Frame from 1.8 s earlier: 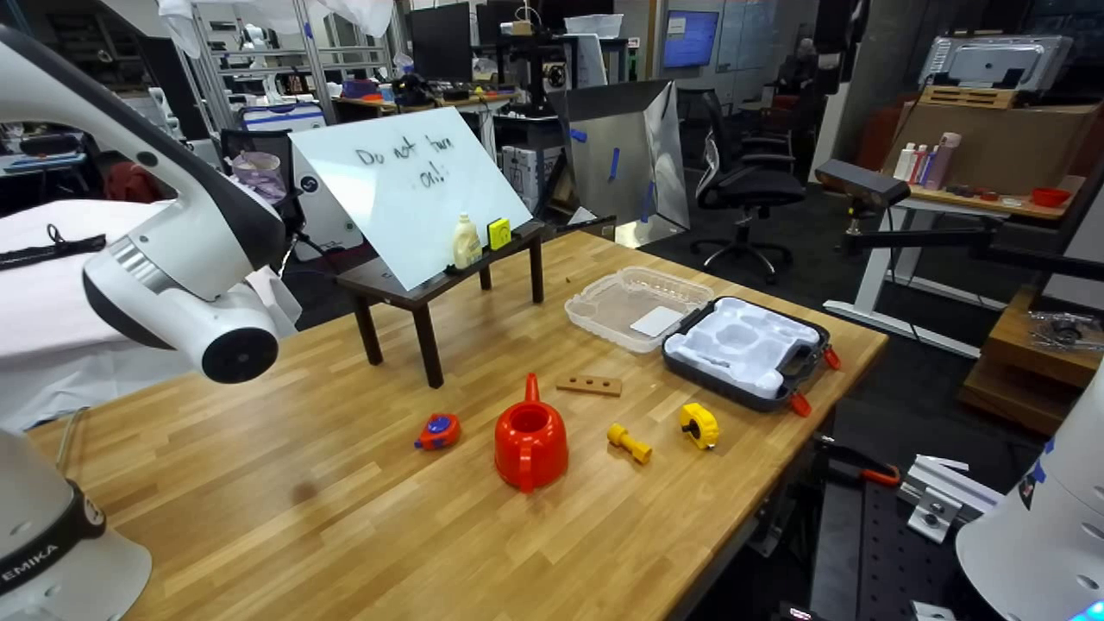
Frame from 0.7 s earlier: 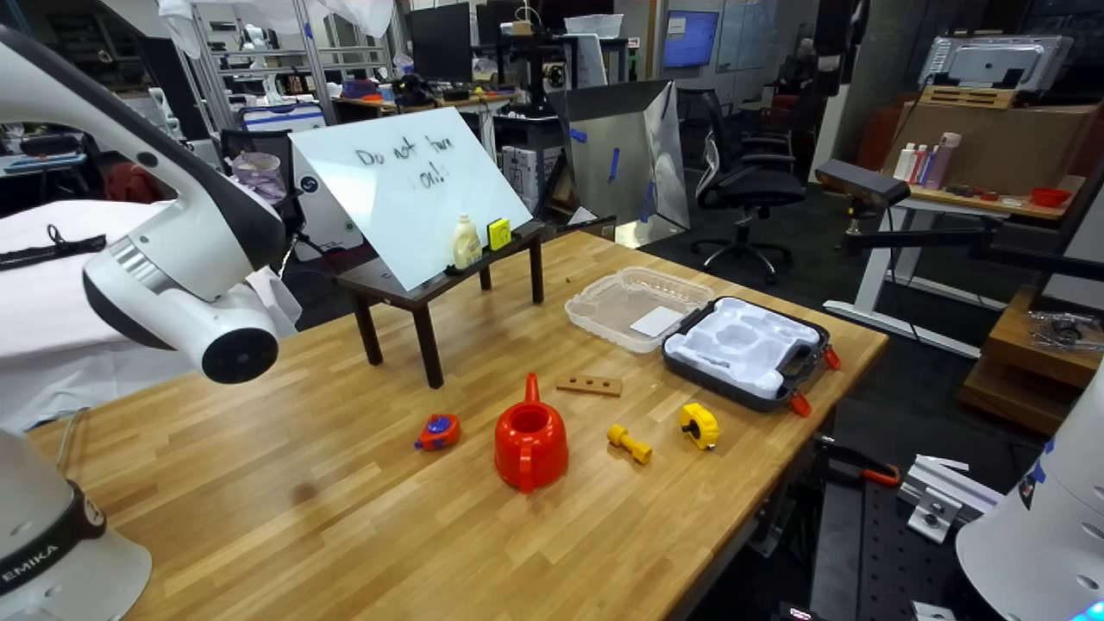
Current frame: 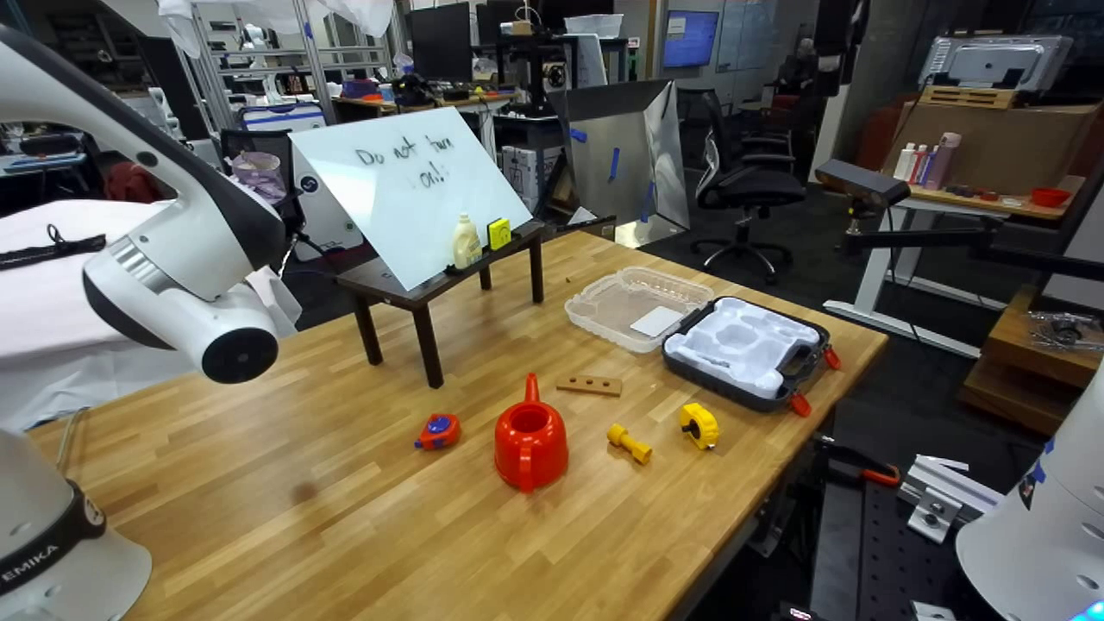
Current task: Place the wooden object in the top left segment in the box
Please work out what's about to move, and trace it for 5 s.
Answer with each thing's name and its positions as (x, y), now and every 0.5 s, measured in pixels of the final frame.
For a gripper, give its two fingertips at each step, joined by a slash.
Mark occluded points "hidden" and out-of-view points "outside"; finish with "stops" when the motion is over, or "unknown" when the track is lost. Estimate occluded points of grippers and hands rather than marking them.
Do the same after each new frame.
gripper: (837, 83)/(826, 95) (818, 86)/(809, 100) (767, 95)/(757, 108) (743, 100)/(733, 111) (743, 101)/(732, 112) (688, 129)/(673, 144) (662, 185)/(644, 206) (662, 182)/(645, 203) (652, 210)/(634, 233) (628, 263)/(609, 288) (626, 267)/(606, 292)

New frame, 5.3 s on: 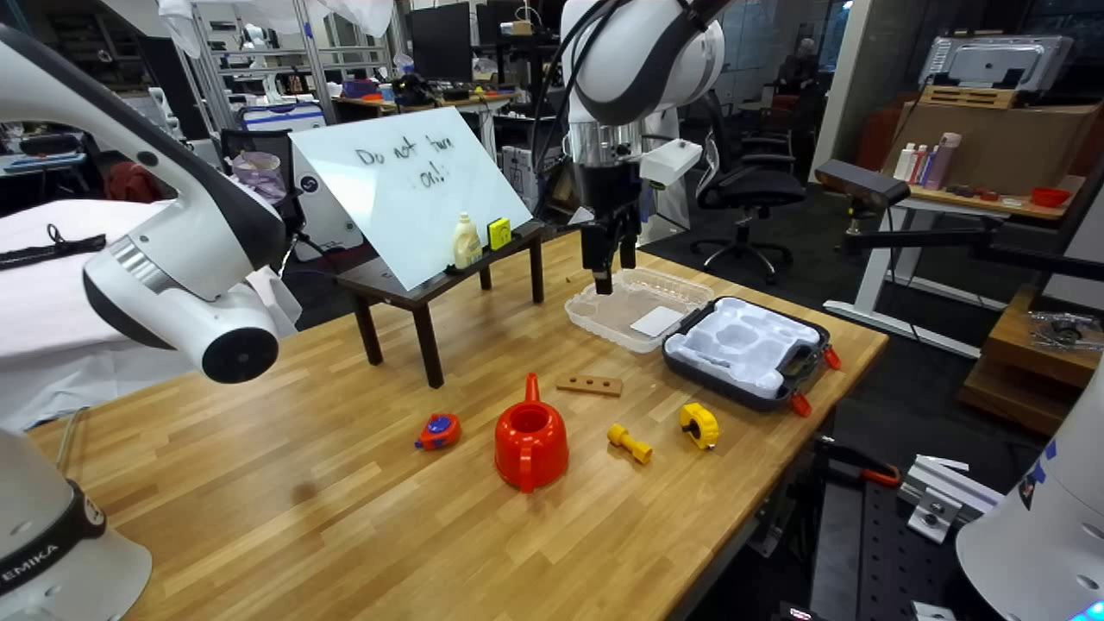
gripper: (626, 267)/(606, 292) (622, 286)/(603, 312) (613, 331)/(594, 359) (609, 333)/(590, 362) (608, 336)/(590, 365) (594, 351)/(580, 380) (588, 362)/(577, 391) (590, 370)/(580, 397) (589, 376)/(584, 389) (589, 376)/(584, 388) (596, 359)/(590, 371)

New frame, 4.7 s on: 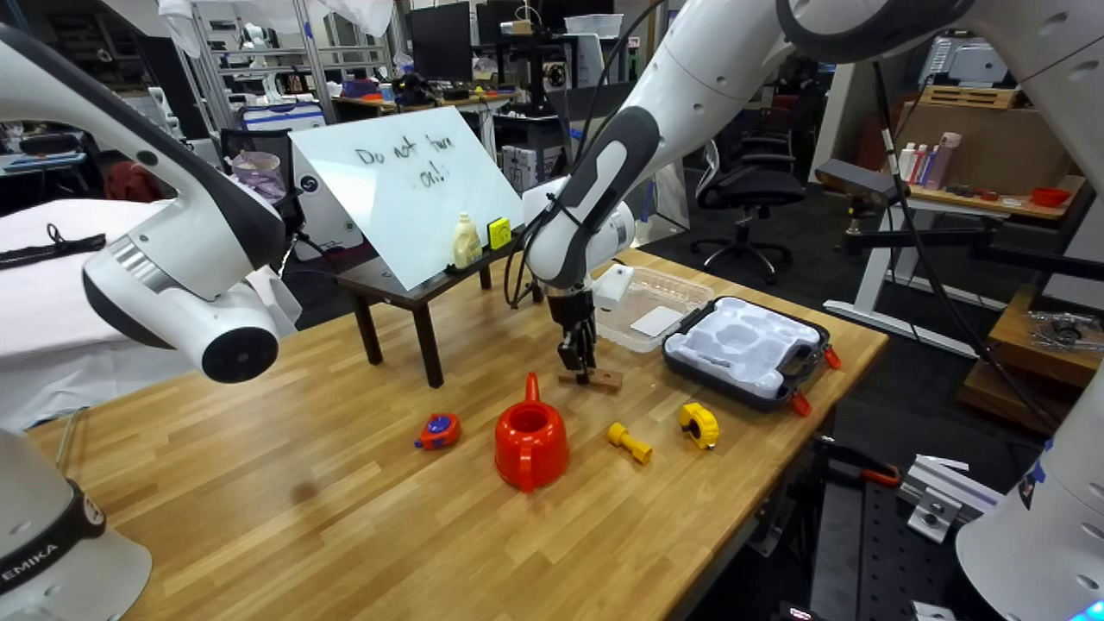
wooden block with holes: (590, 378) (601, 358) (607, 345) (613, 332) (636, 320) (664, 313) (683, 312) (698, 310) (706, 309) stops
gripper: (589, 369)/(584, 382) (603, 351)/(597, 362) (595, 342)/(588, 353) (601, 328)/(593, 339) (639, 313)/(628, 322) (671, 304)/(657, 313) (680, 303)/(664, 311) (714, 307)/(694, 310) (728, 306)/(706, 306) stops

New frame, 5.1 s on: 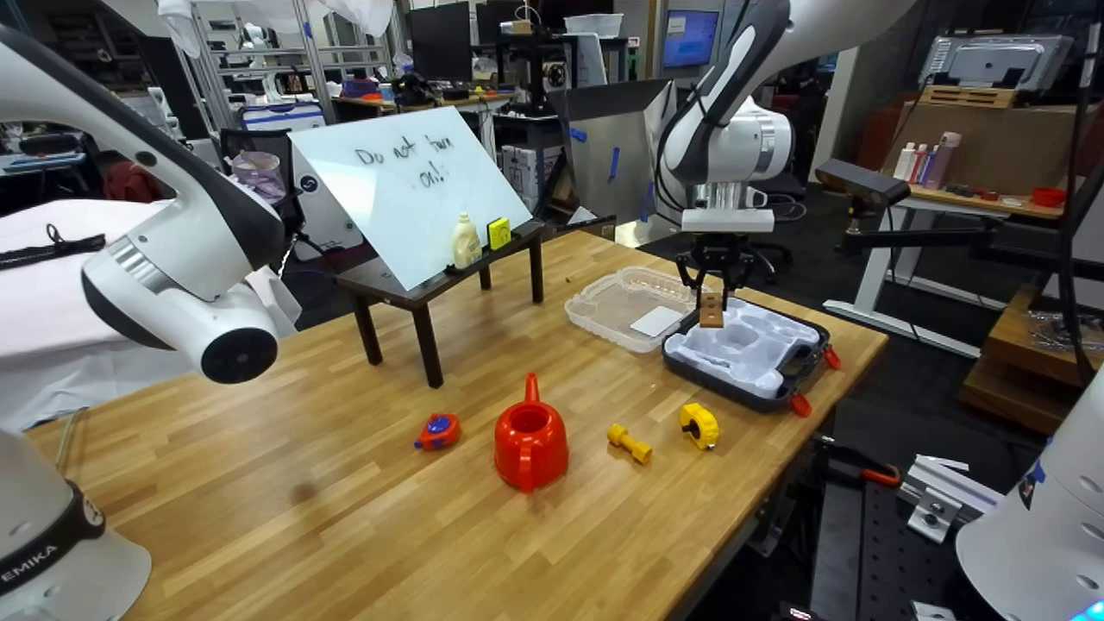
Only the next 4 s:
gripper: (723, 309)/(701, 308) (724, 298)/(704, 295) (744, 307)/(725, 303) (735, 306)/(717, 301) (741, 316)/(722, 312) (738, 313)/(719, 309) (739, 318)/(718, 314) (751, 315)/(710, 308) (754, 310)/(711, 303)

